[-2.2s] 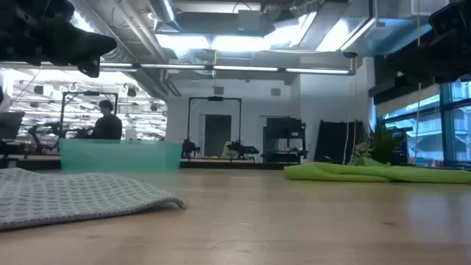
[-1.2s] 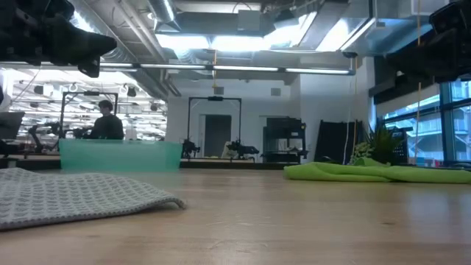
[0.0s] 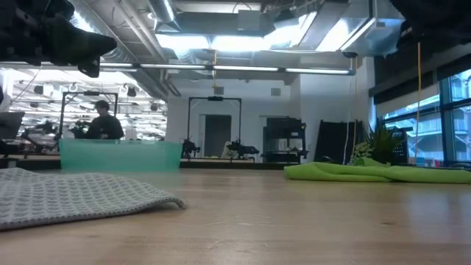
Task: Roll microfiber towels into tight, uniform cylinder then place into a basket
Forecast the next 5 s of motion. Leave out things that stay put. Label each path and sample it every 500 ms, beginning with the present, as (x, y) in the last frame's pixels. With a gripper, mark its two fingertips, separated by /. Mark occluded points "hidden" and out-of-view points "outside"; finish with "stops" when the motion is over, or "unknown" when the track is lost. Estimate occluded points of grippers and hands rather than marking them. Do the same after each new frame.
robot's left gripper: (116, 44)/(114, 43) (116, 44)/(114, 43) (116, 44)/(114, 43) (116, 43)/(114, 41) (117, 36)/(115, 35) (142, 32)/(141, 31) (161, 32)/(161, 31) stops
robot's right gripper: outside (385, 23)/(385, 23) (385, 24)/(385, 25) (369, 55)/(369, 55) (354, 73)/(355, 75) (350, 100)/(356, 101) (359, 139)/(366, 138) (362, 159)/(368, 156) (362, 167)/(369, 164) (369, 167)/(374, 164) (372, 166)/(373, 165)

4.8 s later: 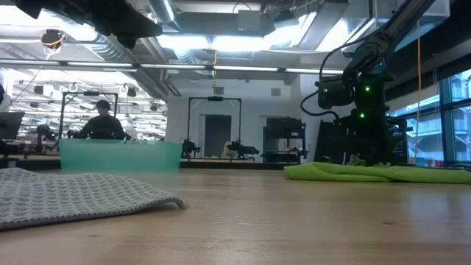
green microfiber towel: (377, 172) (377, 172) (345, 166) (306, 155) (297, 151) (295, 148) (294, 147) (293, 146) (290, 146) (284, 144) (274, 142)
robot's left gripper: (162, 32)/(161, 31) (162, 31)/(161, 30) (163, 30)/(162, 29) (180, 60)/(180, 59) (201, 90)/(201, 90) (218, 76)/(220, 75) (253, 66)/(257, 65) (263, 78)/(267, 77) (258, 83)/(263, 82) (254, 93)/(259, 93) (248, 87)/(253, 88)
robot's right gripper: (371, 167)/(375, 165) (358, 164)/(358, 164) (310, 130)/(310, 130) (278, 91)/(278, 91) (274, 81)/(274, 81) (270, 72)/(270, 72) (269, 72)/(269, 72) (268, 71)/(268, 71) (267, 70)/(267, 70) (262, 66)/(262, 66) (262, 66)/(262, 66)

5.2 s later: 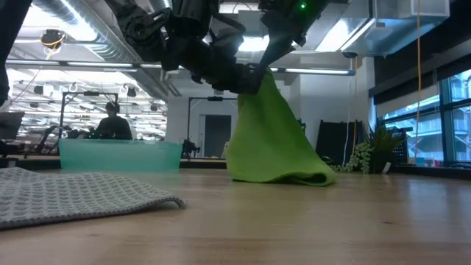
green microfiber towel: (271, 141) (266, 135) (235, 116) (241, 126) (254, 139) (261, 152) (262, 159) (257, 164) (250, 170) stops
robot's left gripper: (247, 89)/(251, 90) (248, 82)/(248, 82) (237, 47)/(237, 47) (250, 76)/(250, 76) (258, 100)/(258, 100) (260, 135)/(260, 135) (263, 151)/(263, 151) (266, 149)/(265, 151) (263, 108)/(265, 107) (202, 132)/(206, 131) (209, 139)/(212, 137)
robot's right gripper: (262, 66)/(262, 66) (261, 56)/(261, 56) (265, 35)/(265, 35) (276, 52)/(276, 52) (296, 101)/(296, 101) (320, 134)/(320, 134) (330, 142)/(329, 143) (332, 141)/(325, 142) (330, 140)/(322, 141) stops

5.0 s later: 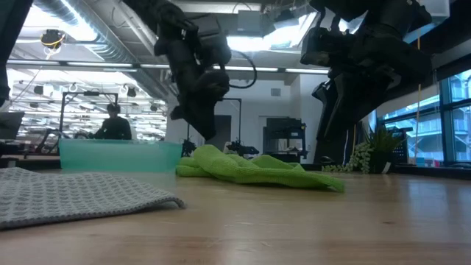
green microfiber towel: (250, 170) (250, 170) (250, 170) (247, 170) (241, 171) (239, 172) (237, 172) (235, 172) (235, 172) (238, 172) (249, 172)
robot's left gripper: (209, 139)/(212, 137) (207, 146)/(210, 143) (208, 147)/(210, 145) (203, 142)/(203, 142) (171, 139)/(171, 139) (165, 148)/(165, 145) (180, 118)/(182, 113) (186, 123)/(189, 122) (191, 148)/(194, 147) (181, 164)/(184, 164) (179, 160)/(182, 160)
robot's right gripper: (329, 140)/(321, 141) (329, 139)/(321, 141) (329, 139)/(321, 140) (321, 139)/(315, 138) (312, 139)/(309, 138) (312, 140)/(308, 139) (295, 135)/(293, 132) (274, 139)/(273, 136) (263, 156)/(264, 152) (260, 168)/(261, 164) (266, 157)/(268, 153)

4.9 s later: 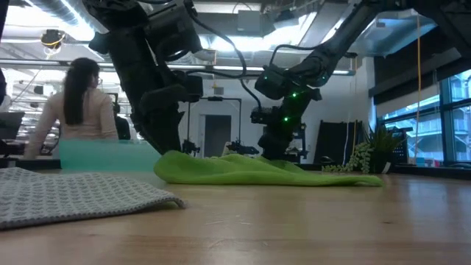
green microfiber towel: (249, 172) (249, 172) (249, 172) (249, 172) (249, 172) (249, 172) (249, 172) (246, 171) (241, 168) (245, 156) (247, 149)
robot's left gripper: (178, 165)/(180, 165) (174, 137)/(179, 133) (158, 155)/(163, 151) (155, 167)/(159, 162) (157, 165)/(159, 161) (158, 165)/(160, 161) (159, 164)/(161, 161) (159, 164)/(162, 161) (158, 164)/(160, 161) (160, 165)/(163, 162) (186, 141)/(186, 141)
robot's right gripper: (264, 161)/(267, 156) (263, 123)/(265, 122) (300, 109)/(298, 111) (335, 133)/(331, 135) (380, 166)/(372, 169) (377, 173)/(369, 174) (377, 178)/(369, 180) (370, 188)/(366, 188) (329, 148)/(328, 148) (287, 100)/(287, 100) (278, 96)/(278, 96)

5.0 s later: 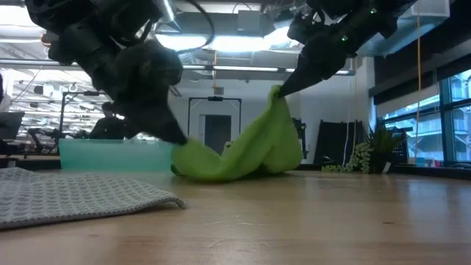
robot's left gripper: (186, 141)/(186, 141) (202, 115)/(202, 115) (194, 132)/(195, 132) (191, 130)/(195, 129) (192, 127)/(195, 128) (185, 140)/(189, 142) (185, 147)/(189, 148) (190, 143)/(195, 143) (193, 155)/(198, 156) (187, 144)/(193, 146) (188, 150)/(194, 151)
robot's right gripper: (278, 96)/(278, 96) (280, 100)/(280, 100) (281, 102)/(281, 102) (282, 104)/(282, 104) (286, 109)/(286, 109) stops

